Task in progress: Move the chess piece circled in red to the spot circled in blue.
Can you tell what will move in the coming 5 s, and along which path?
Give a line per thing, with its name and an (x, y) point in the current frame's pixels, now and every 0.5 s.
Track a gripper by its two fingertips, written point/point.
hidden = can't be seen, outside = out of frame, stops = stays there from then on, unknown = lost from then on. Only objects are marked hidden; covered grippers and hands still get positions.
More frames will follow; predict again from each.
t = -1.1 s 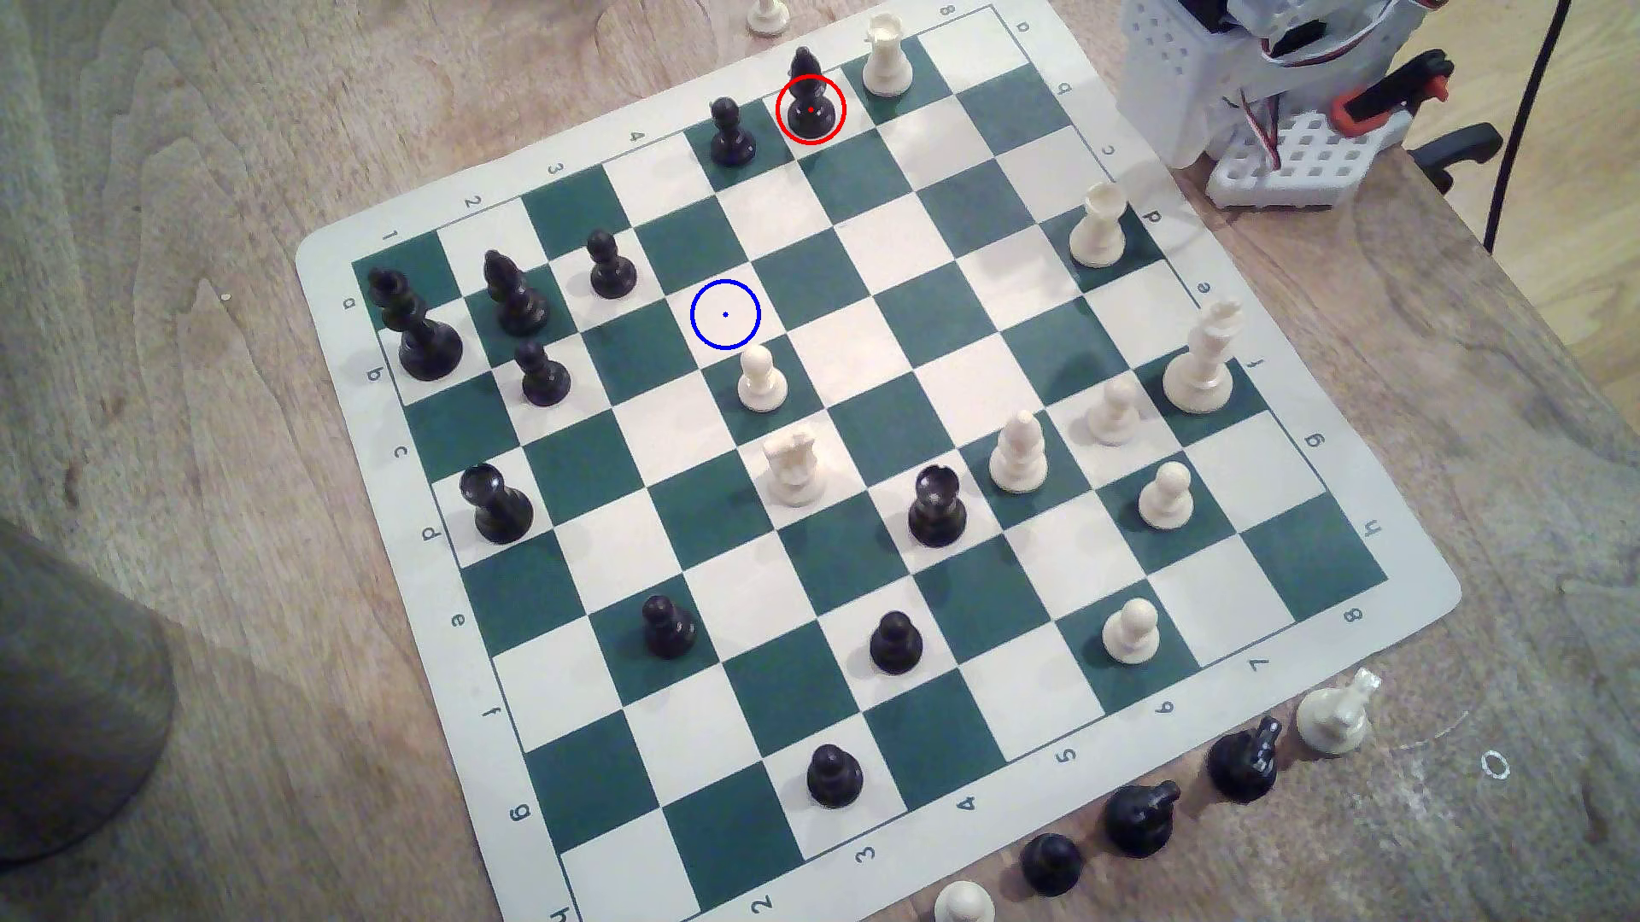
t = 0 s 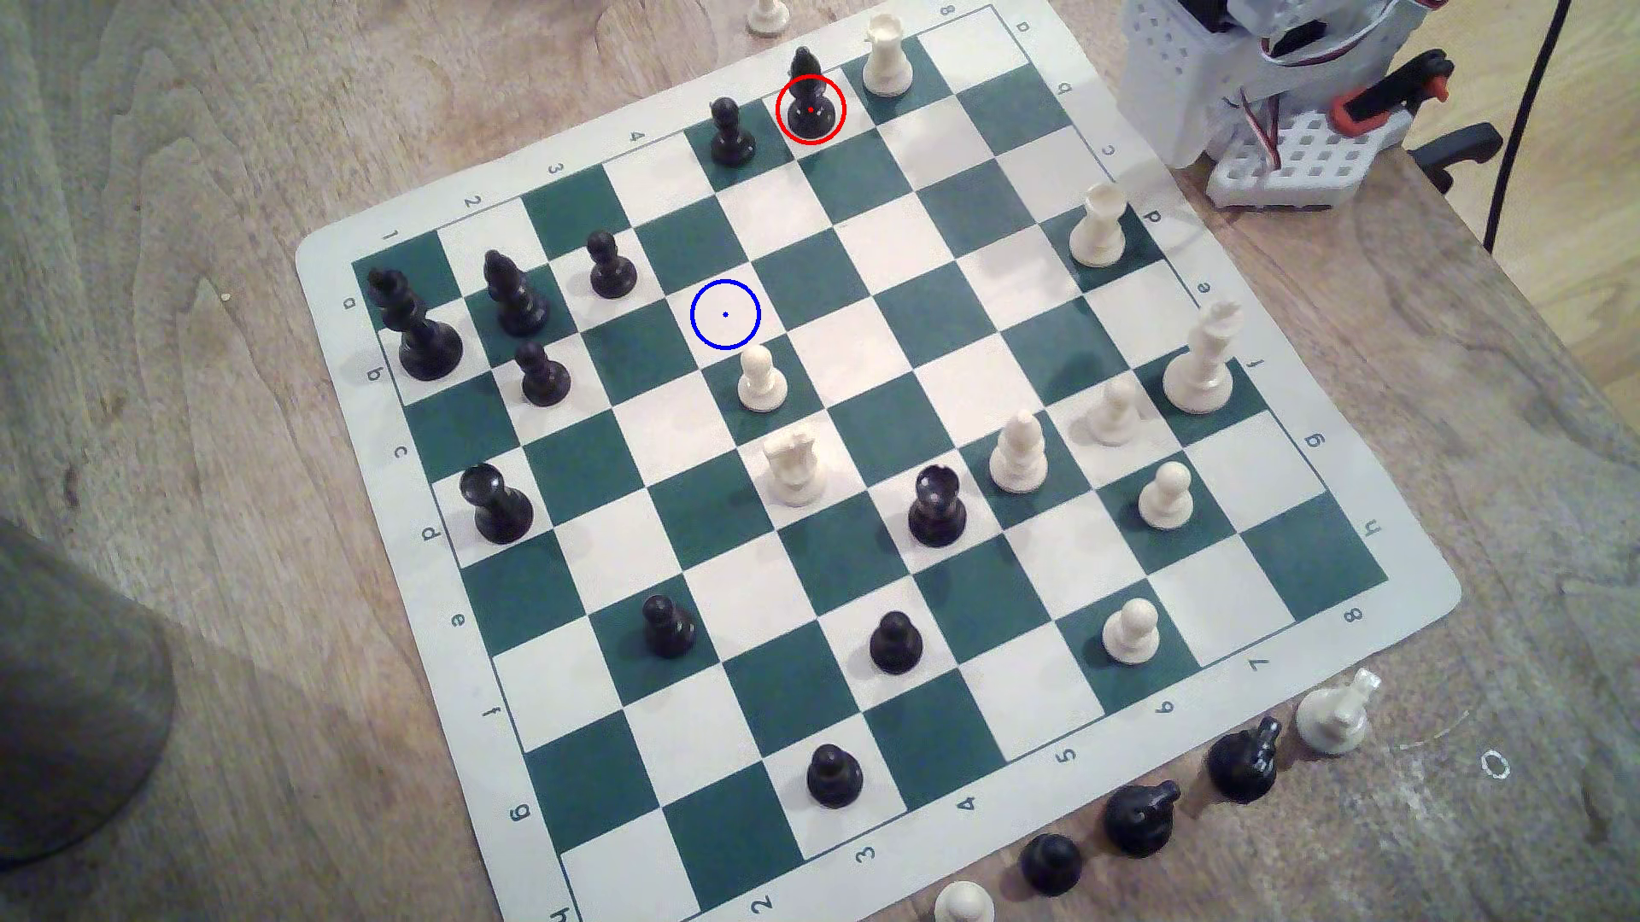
gripper: outside outside outside outside outside (1128, 5)/(1128, 5) (1158, 78)/(1163, 69) (1198, 162)/(1216, 134) (1179, 242)/(1195, 212) (1144, 210)/(1161, 182) (1113, 194)/(1131, 167)

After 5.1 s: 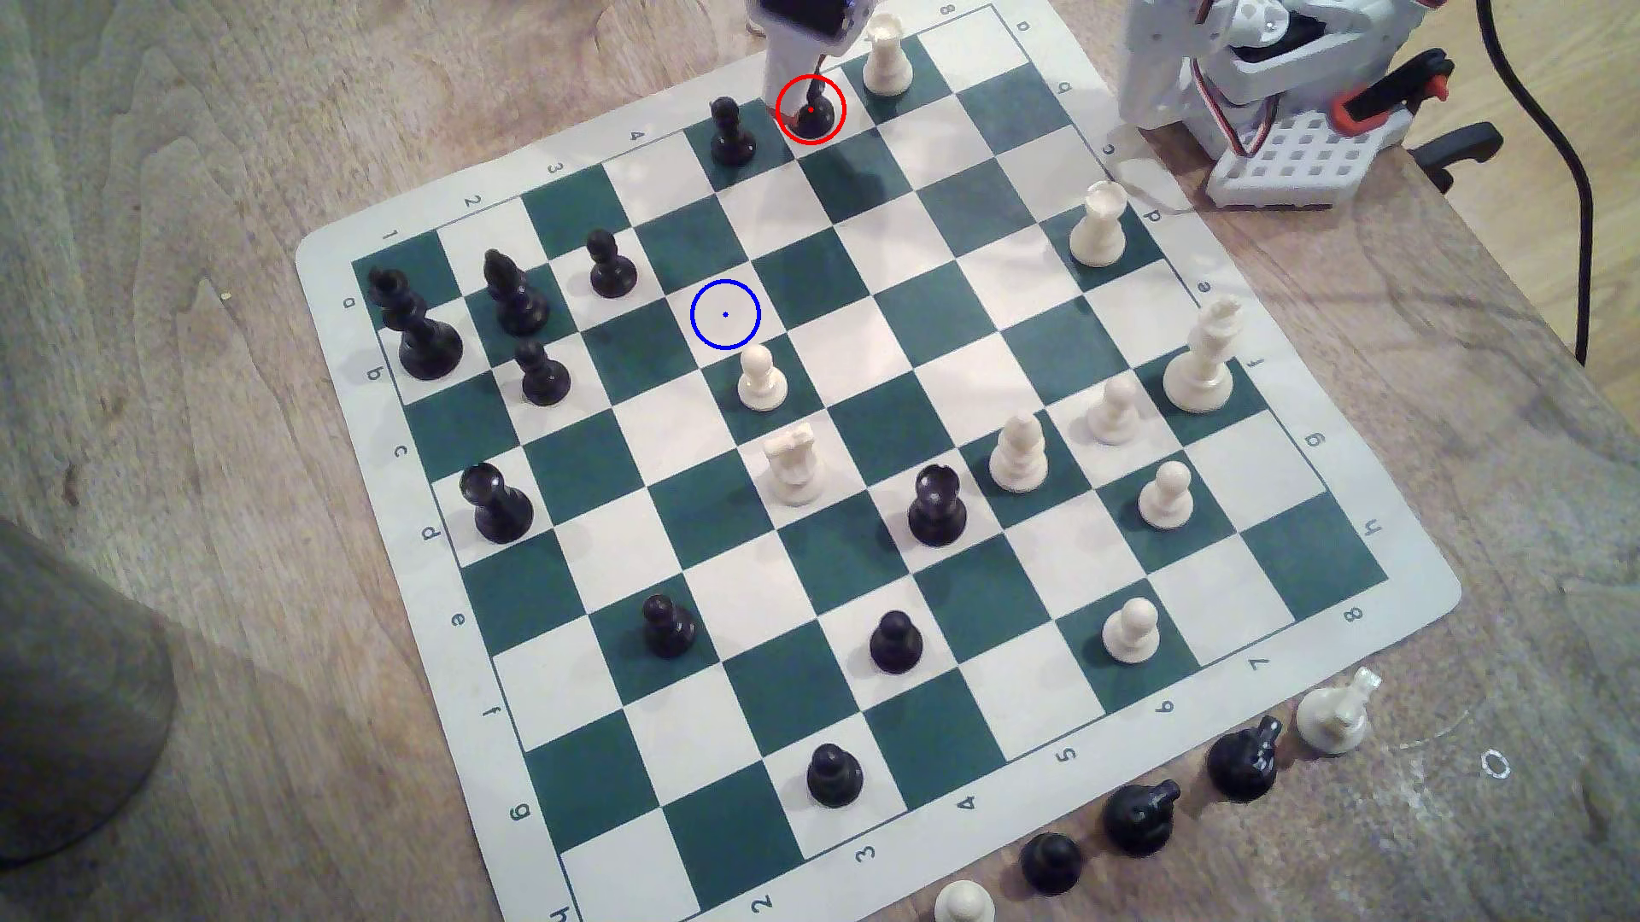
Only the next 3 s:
black bishop: (810, 97) (807, 97) (780, 85) (753, 72) (722, 187) (725, 297) (722, 299)
gripper: (1113, 194)/(1131, 167) (1108, 192)/(1115, 181) (1137, 202)/(1143, 190) (1086, 163)/(1091, 150) (1000, 319)/(1001, 304) (986, 377)/(987, 362) (978, 380)/(979, 365)

